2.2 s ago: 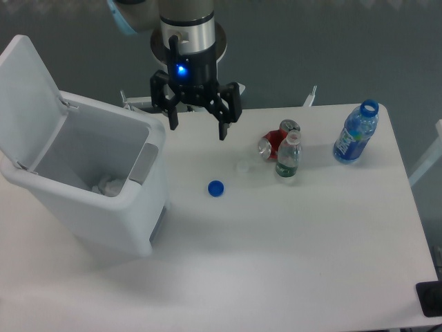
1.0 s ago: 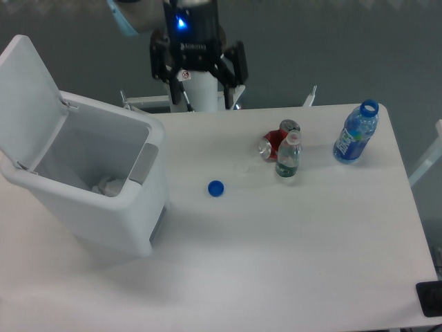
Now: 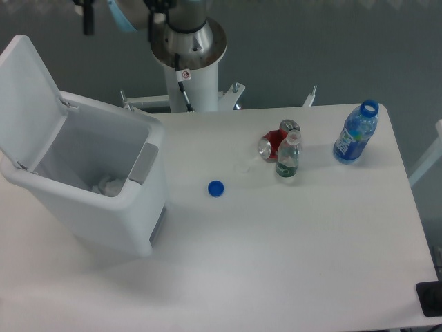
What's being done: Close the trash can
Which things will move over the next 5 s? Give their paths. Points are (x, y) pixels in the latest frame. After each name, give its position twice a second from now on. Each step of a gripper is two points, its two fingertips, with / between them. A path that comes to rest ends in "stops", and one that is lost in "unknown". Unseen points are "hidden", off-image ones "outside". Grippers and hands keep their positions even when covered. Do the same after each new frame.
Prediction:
gripper: (148, 39)/(89, 33) (88, 28)/(28, 9) (35, 18)/outside (5, 24)/outside outside outside outside outside outside outside outside

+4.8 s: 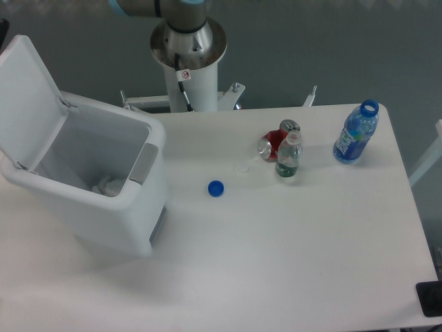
white trash can lid: (28, 104) (28, 104) (32, 105) (41, 110) (55, 118) (66, 128) (72, 133) (76, 137) (79, 141) (81, 144) (82, 145)
gripper: outside outside outside (19, 89)/outside (47, 101)/(0, 73) (74, 112)/(25, 87) (95, 123)/(46, 100) (104, 132)/(55, 110) (115, 142)/(67, 120) (119, 149)/(73, 127) (126, 154)/(80, 132)

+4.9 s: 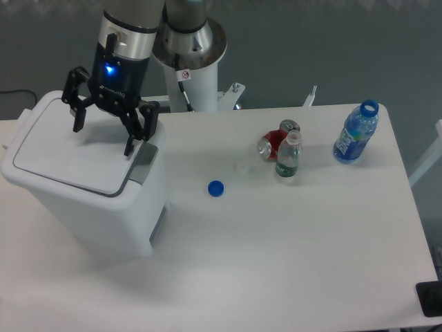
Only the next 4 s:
gripper: (126, 153)/(79, 131) (127, 156)/(81, 134) (127, 158)/(81, 137) (127, 158)/(81, 137) (128, 160)/(82, 138) (128, 160)/(82, 138) (127, 163)/(81, 140) (134, 146)/(86, 125) (230, 128)/(179, 115)

